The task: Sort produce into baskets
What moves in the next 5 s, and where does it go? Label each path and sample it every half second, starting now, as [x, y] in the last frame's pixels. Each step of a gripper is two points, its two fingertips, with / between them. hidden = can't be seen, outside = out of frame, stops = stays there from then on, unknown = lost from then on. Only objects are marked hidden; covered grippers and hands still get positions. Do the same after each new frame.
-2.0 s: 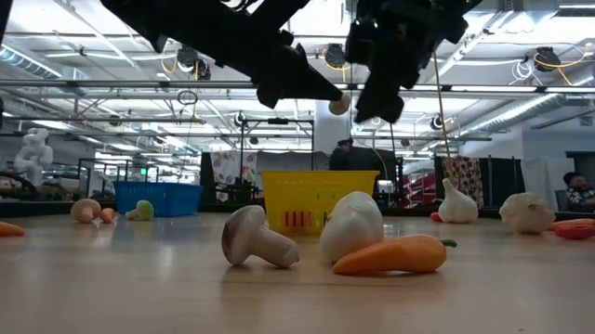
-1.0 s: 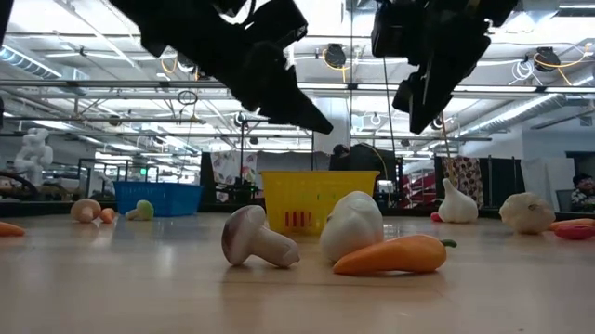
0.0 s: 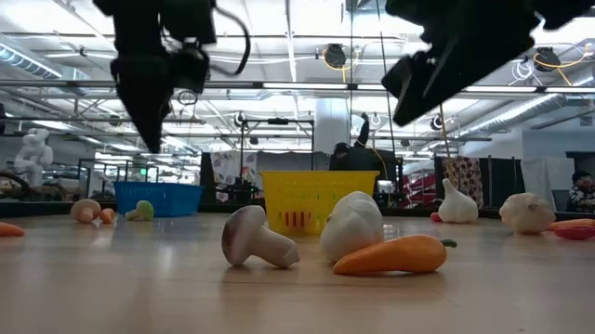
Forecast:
green-capped mushroom: [140, 211] [140, 211] [140, 211] [140, 211] [140, 211] [146, 211] [184, 182] [263, 134] [301, 125] hidden hidden
robot's left gripper: [153, 155]/[150, 152] [149, 187]/[144, 186] [152, 195]/[148, 196] [147, 212]/[141, 215] [147, 215]/[141, 217] [145, 215]/[140, 217] [172, 202]/[170, 200] [290, 95]/[286, 84] [319, 133]/[319, 125] [318, 138]/[320, 127] [242, 125]/[236, 109]
robot's right gripper: [425, 104]/[398, 123] [432, 87]/[407, 103] [432, 88]/[407, 103] [437, 94]/[411, 108] [436, 93]/[411, 108] [438, 95]/[412, 110] [448, 97]/[422, 114] [461, 88]/[435, 110] [452, 90]/[429, 111] [448, 93]/[425, 111] [444, 94]/[422, 110]

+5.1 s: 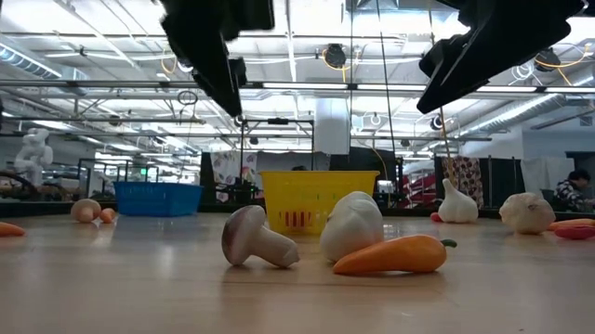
brown-capped white mushroom: [258, 238] [258, 238] [258, 238] [258, 238] [258, 238] [265, 206] [276, 152] [302, 150] [324, 148] hidden hidden
robot's left gripper: [236, 116]/[227, 97] [264, 41]/[240, 1] [297, 127]/[241, 107] [302, 202]/[238, 207] [275, 251]/[220, 271] [269, 259]/[232, 274] [286, 172]/[270, 172] [324, 140]/[324, 140] [323, 160]/[323, 162] [282, 135]/[279, 132] [98, 102]/[81, 93]
robot's right gripper: [444, 94]/[422, 110] [448, 78]/[428, 103] [493, 33]/[461, 74] [490, 29]/[459, 70] [486, 30]/[456, 70] [483, 31]/[455, 70] [483, 30]/[455, 70] [483, 29]/[455, 69] [486, 34]/[457, 73] [489, 35]/[459, 74] [480, 47]/[451, 82]

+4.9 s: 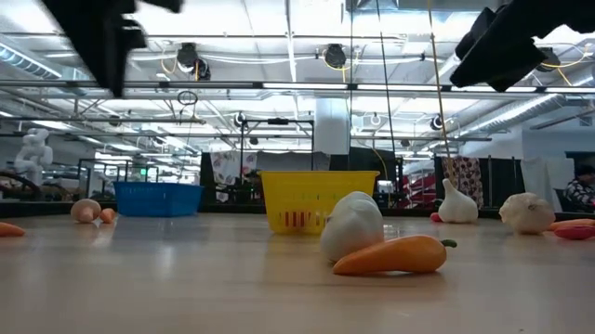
pinkish mushroom: [86, 211] [86, 211] [86, 211] [87, 211] [87, 211] [101, 204] [266, 102] [312, 125] hidden hidden hidden
robot's left gripper: [120, 99]/[107, 90] [77, 168]/[61, 178] [97, 182]/[85, 189] [82, 215]/[71, 220] [87, 217]/[76, 221] [95, 213]/[90, 213] [271, 118]/[270, 109] [327, 143]/[330, 133] [323, 138]/[328, 125] [181, 106]/[172, 69] [14, 152]/outside
robot's right gripper: [483, 50]/[453, 84] [465, 39]/[439, 76] [468, 44]/[440, 78] [472, 60]/[443, 91] [471, 61]/[443, 92] [471, 62]/[443, 92] [470, 61]/[442, 92] [468, 55]/[441, 88] [472, 65]/[445, 95] [472, 65]/[444, 94] [468, 51]/[439, 84]

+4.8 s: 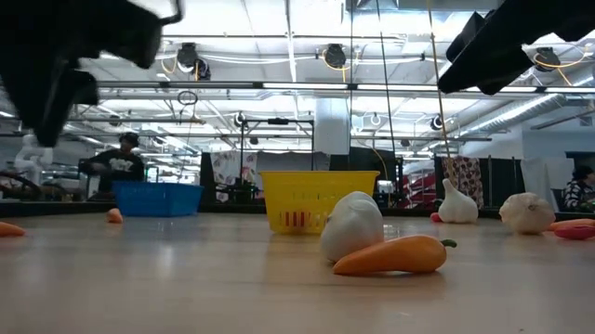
orange pepper: [8, 229] [8, 229] [8, 229] [8, 228] [76, 220] [284, 199] hidden hidden hidden hidden hidden
red-capped mushroom: hidden hidden hidden hidden hidden hidden hidden hidden hidden [38, 195] [188, 160]
robot's left gripper: [49, 147]/[36, 128] outside outside outside outside outside outside outside outside [49, 195]/[40, 196] [306, 100]/[309, 94]

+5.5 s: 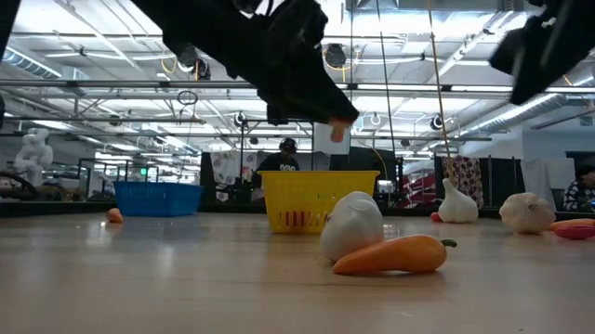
red-capped mushroom: [339, 126] [337, 161] hidden hidden hidden hidden hidden hidden hidden hidden hidden
robot's left gripper: [352, 125]/[356, 120] [345, 151]/[351, 148] [381, 93]/[391, 81] outside outside outside outside outside outside outside outside
robot's right gripper: [553, 78]/[521, 105] outside outside outside outside outside outside outside outside outside outside

